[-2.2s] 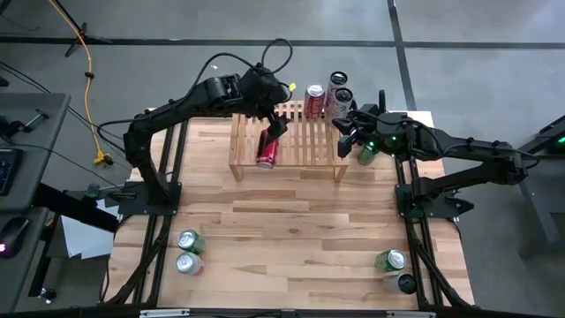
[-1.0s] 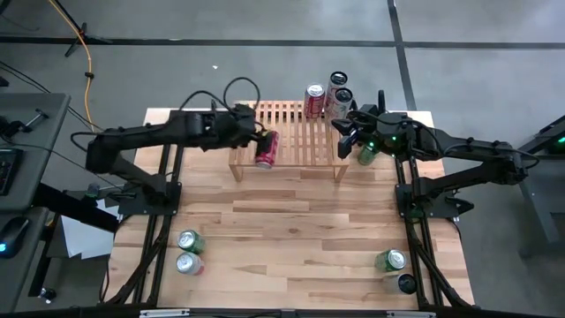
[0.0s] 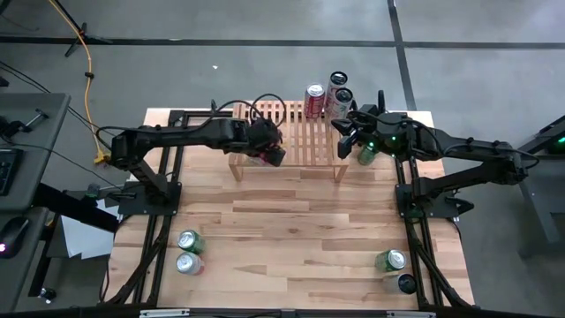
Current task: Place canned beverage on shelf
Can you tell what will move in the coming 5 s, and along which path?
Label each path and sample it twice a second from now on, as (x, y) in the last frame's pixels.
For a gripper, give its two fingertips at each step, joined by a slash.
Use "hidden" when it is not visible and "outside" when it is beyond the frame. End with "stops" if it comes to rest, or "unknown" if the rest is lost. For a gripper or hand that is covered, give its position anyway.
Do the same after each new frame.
red soda can: (264, 150) (267, 143) (271, 135) (274, 138) (276, 144) (280, 148) (299, 155) (307, 140) (293, 102) (290, 94) (287, 96)
robot's left gripper: (259, 144)/(275, 153) (265, 126)/(274, 142) (266, 121)/(269, 141) (270, 129)/(271, 150) (274, 137)/(274, 157) (277, 138)/(277, 160) (261, 129)/(264, 152) (252, 118)/(259, 134) (257, 91)/(257, 103) (276, 89)/(270, 99) (287, 83)/(281, 94)
robot's right gripper: (332, 121)/(332, 121) (327, 125)/(327, 125) (308, 144)/(310, 134) (290, 151)/(294, 129) (280, 155)/(283, 132) (282, 156)/(283, 137) (302, 160)/(304, 142) (314, 160)/(319, 144) (300, 108)/(308, 93) (301, 104)/(308, 90) (297, 113)/(301, 97)

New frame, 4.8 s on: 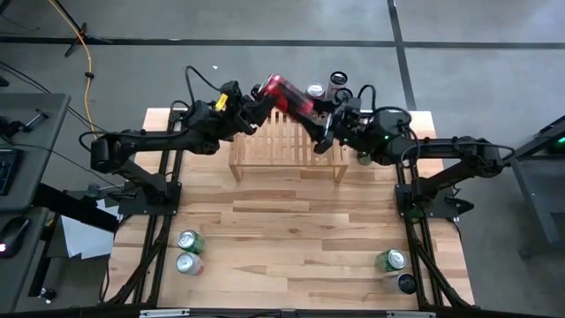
red soda can: (288, 96) (287, 96) (285, 94) (278, 106) (271, 143) (238, 166) (239, 175) (267, 174) (282, 166) (285, 155) (286, 152)
robot's left gripper: (285, 84)/(280, 95) (287, 83)/(282, 94) (286, 81)/(282, 90) (272, 91)/(281, 103) (277, 130)/(279, 150) (249, 157)/(225, 166) (251, 169)/(226, 176) (289, 167)/(282, 175) (290, 150)/(289, 168) (289, 142)/(290, 161) (290, 140)/(291, 159)
robot's right gripper: (297, 110)/(302, 95) (298, 110)/(303, 95) (297, 112)/(302, 96) (307, 108)/(318, 92) (302, 123)/(312, 103) (303, 145)/(302, 125) (305, 151)/(300, 132) (302, 160)/(302, 146) (297, 158)/(302, 138) (287, 159)/(291, 137) (284, 156)/(289, 134)

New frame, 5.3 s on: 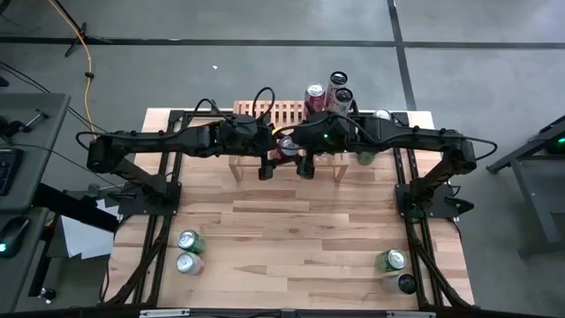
red soda can: (286, 151) (295, 142) (307, 129) (315, 118) (315, 121) stops
robot's left gripper: (290, 140)/(291, 159) (289, 138)/(291, 160) (269, 119)/(275, 140) stops
robot's right gripper: (285, 154)/(289, 137) (288, 152)/(292, 135) (300, 124)/(312, 113) (305, 120)/(318, 112) (307, 116)/(321, 109) (302, 115)/(321, 106) (312, 119)/(320, 97) (319, 126)/(319, 102) (317, 125)/(316, 103) (315, 125)/(314, 105) (314, 125)/(315, 109)

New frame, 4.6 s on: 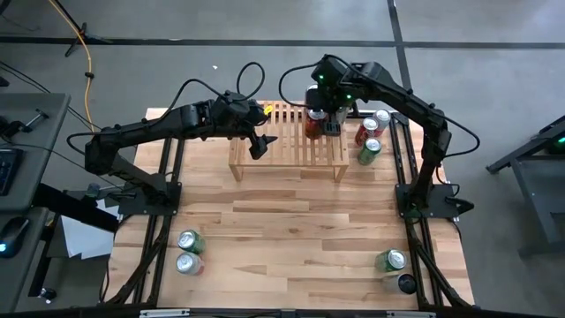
robot's right gripper: (316, 125)/(315, 107) (311, 124)/(316, 109) (308, 116)/(322, 109) (309, 118)/(324, 111) (305, 119)/(321, 110) (300, 117)/(316, 107) (309, 118)/(316, 100) (315, 127)/(314, 107) (312, 126)/(310, 106) (310, 127)/(309, 109) (311, 119)/(320, 104)

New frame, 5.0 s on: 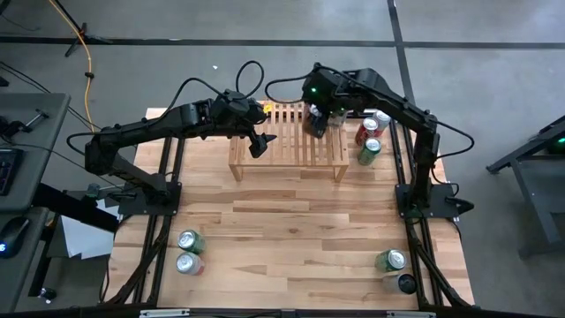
robot's left gripper: (266, 118)/(275, 136) (266, 118)/(275, 136) (266, 118)/(275, 136) (266, 118)/(275, 136) (266, 118)/(275, 136) (266, 118)/(275, 136) (267, 118)/(275, 137) (270, 108)/(275, 126) (257, 107)/(263, 122) stops
robot's right gripper: (311, 119)/(320, 104) (313, 116)/(326, 106) (313, 117)/(326, 106) (310, 116)/(325, 104) (304, 115)/(318, 101) (322, 131)/(323, 129) (322, 146)/(322, 146) (321, 136)/(321, 136) (321, 133)/(321, 133) (320, 127)/(320, 127) (320, 124)/(320, 124)

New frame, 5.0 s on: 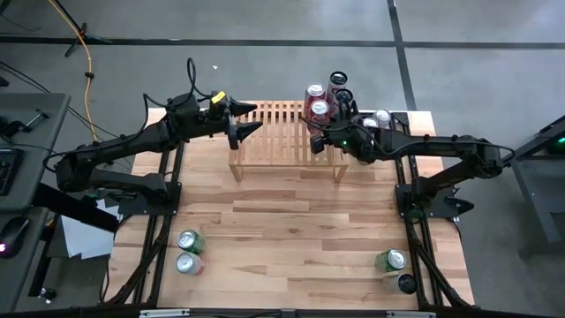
robot's right gripper: (320, 124)/(320, 124) (317, 128)/(317, 128) (317, 122)/(317, 122) (314, 132)/(314, 132) (345, 144)/(345, 143) (361, 138)/(376, 132) (363, 122)/(382, 124) (361, 123)/(380, 123) (367, 121)/(386, 119) (374, 112)/(392, 118) (368, 111)/(383, 122)

